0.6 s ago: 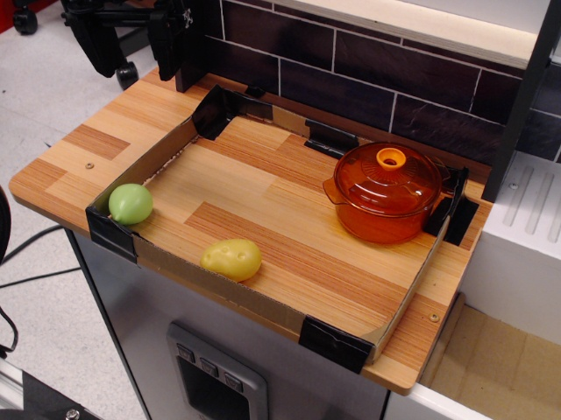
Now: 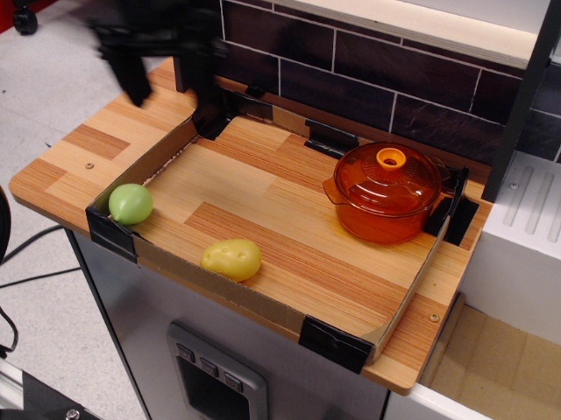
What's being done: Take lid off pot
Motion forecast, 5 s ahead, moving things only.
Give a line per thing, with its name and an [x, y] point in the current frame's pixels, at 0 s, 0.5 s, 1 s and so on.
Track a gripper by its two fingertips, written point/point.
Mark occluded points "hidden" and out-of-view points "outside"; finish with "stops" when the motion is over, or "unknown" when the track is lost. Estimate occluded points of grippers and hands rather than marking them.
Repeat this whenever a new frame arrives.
orange transparent pot lid: [387, 178] [387, 178] [387, 178] [387, 178] [387, 178] [387, 178] [375, 157] [360, 131] [345, 105] [270, 136] [246, 173]
black robot gripper: [139, 105]/[206, 107] [228, 122]/[301, 123] [318, 140]/[395, 140] [348, 155]/[424, 160] [364, 167]/[440, 175] [362, 174]/[434, 182] [351, 153]/[413, 159] [339, 126]/[389, 129] [326, 99]/[365, 99] [249, 130]/[285, 132] [225, 170]/[259, 173]

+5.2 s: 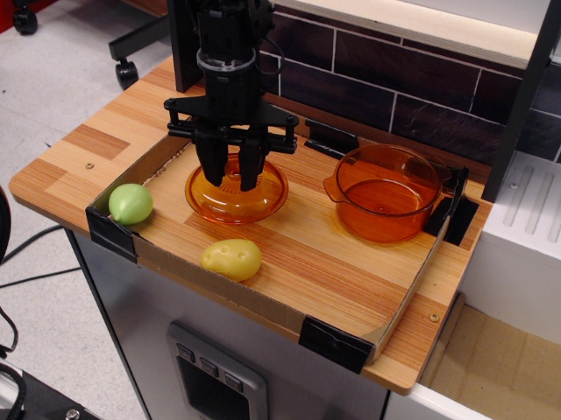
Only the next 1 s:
orange transparent pot lid: [237, 188] [237, 195] [237, 203]
black robot gripper: [216, 186]/[248, 190] [212, 155]/[258, 158] [208, 124]/[269, 126]

